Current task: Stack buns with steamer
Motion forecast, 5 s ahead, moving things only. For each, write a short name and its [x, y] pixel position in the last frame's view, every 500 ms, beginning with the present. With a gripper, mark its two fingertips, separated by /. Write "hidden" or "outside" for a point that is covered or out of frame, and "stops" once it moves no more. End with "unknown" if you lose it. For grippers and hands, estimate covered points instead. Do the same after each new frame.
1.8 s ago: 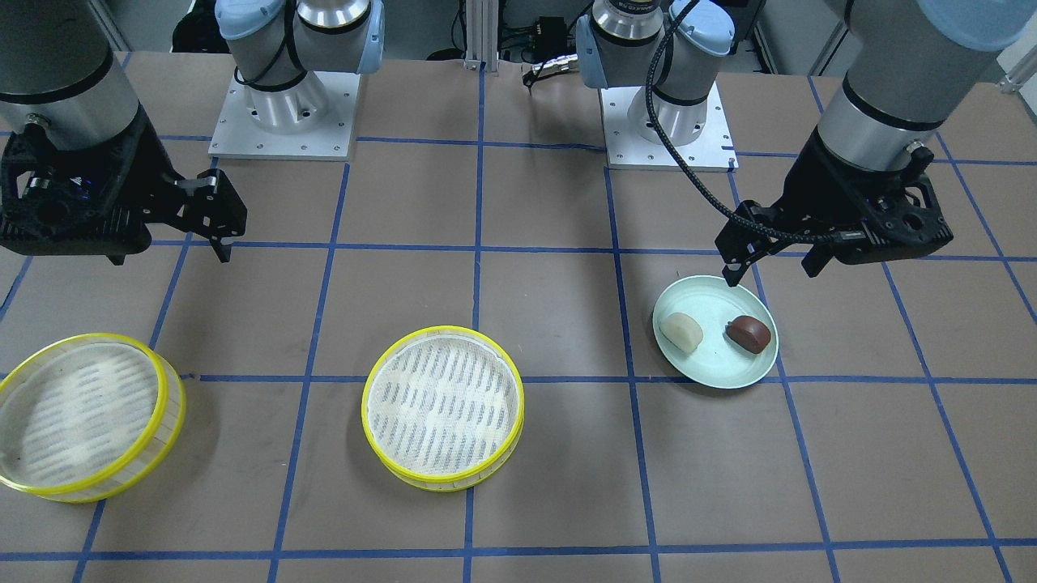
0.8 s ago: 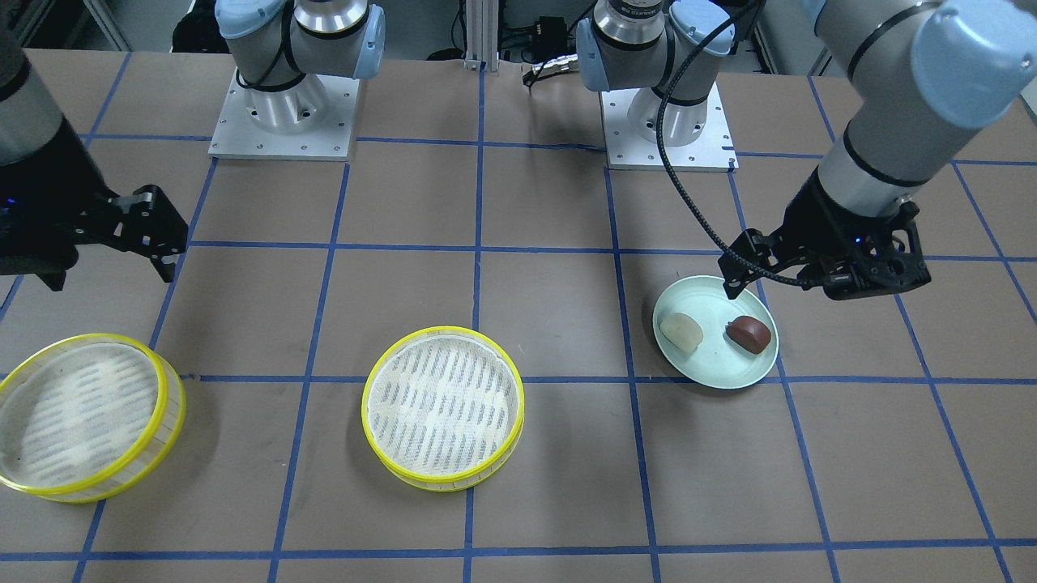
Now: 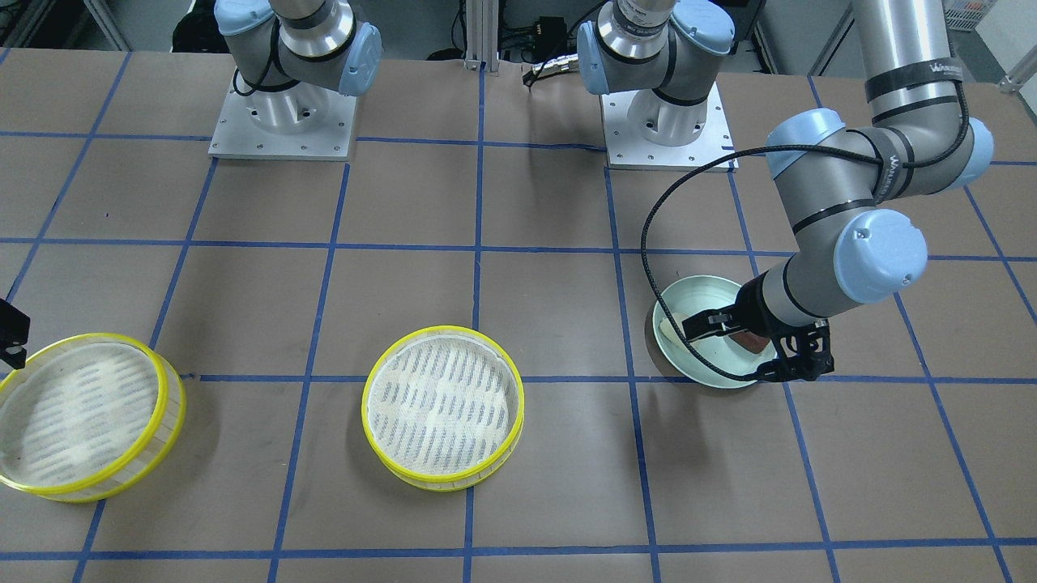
white bun: [682, 332] [682, 332] [682, 332] [678, 344] [670, 371] [573, 417] [511, 410] [481, 405] [483, 402] [484, 400] hidden
yellow-rimmed steamer tray: [86, 416] [86, 416] [86, 416] [86, 416] [86, 416] [86, 416] [86, 416] [91, 412] [101, 404] [142, 398] [282, 395]
robot's left gripper: [744, 325]/[692, 335] [720, 327]/[677, 338] [701, 332]/[684, 336] [713, 343]/[709, 344] [681, 375]/[679, 376] [573, 427]/[571, 428] [496, 426]/[494, 427] [497, 393]/[494, 394] [522, 385]/[485, 399] [648, 379]/[591, 396] [780, 339]/[717, 351]
robot's right gripper: [19, 358]/outside [16, 372]/outside [22, 397]/outside [22, 432]/outside [36, 436]/outside [36, 436]/outside [36, 421]/outside [29, 418]/outside [5, 418]/outside [43, 402]/[36, 403] [212, 399]/[205, 399]

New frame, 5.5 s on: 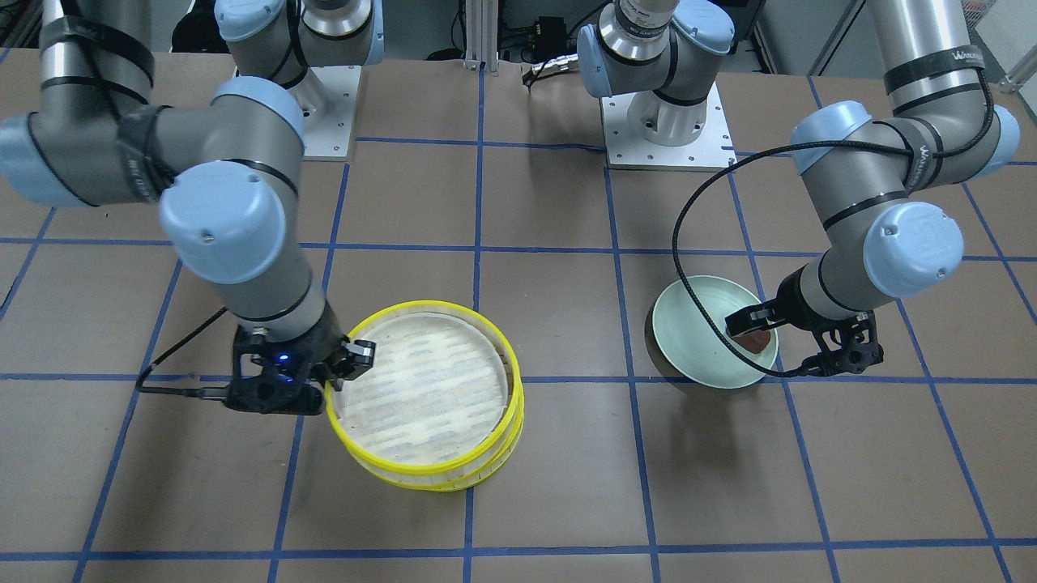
brown bun: [747, 334] [748, 336] [750, 338] [757, 346] [766, 356] [772, 366] [708, 374] [639, 384] [569, 393] [502, 401] [436, 409]
robot's left gripper: [786, 309]/[734, 326] [766, 309]/[722, 328] [759, 317]/[723, 333] [750, 329]/[742, 332] [769, 346]/[763, 349] [761, 353]/[758, 355] [741, 363]/[738, 366] [663, 378]/[660, 381] [557, 380]/[554, 384] [484, 374]/[477, 380] [489, 364]/[449, 397]
robot's right gripper: [368, 378]/[362, 377] [376, 380]/[370, 379] [349, 385]/[342, 384] [354, 381]/[348, 381] [357, 377]/[351, 376] [360, 374]/[355, 373] [365, 373]/[359, 372] [373, 375]/[349, 371] [358, 327]/[280, 332] [342, 220]/[255, 239] [331, 213]/[244, 232]

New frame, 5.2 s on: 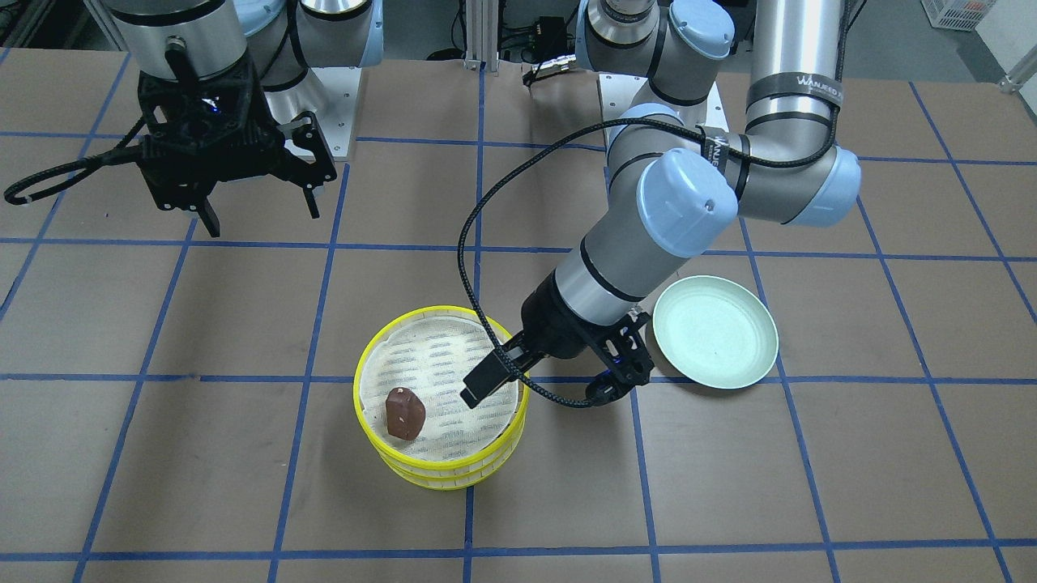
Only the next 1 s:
robot's left gripper: [515, 368]/[468, 401] [648, 355]/[590, 376] [803, 293]/[729, 308]

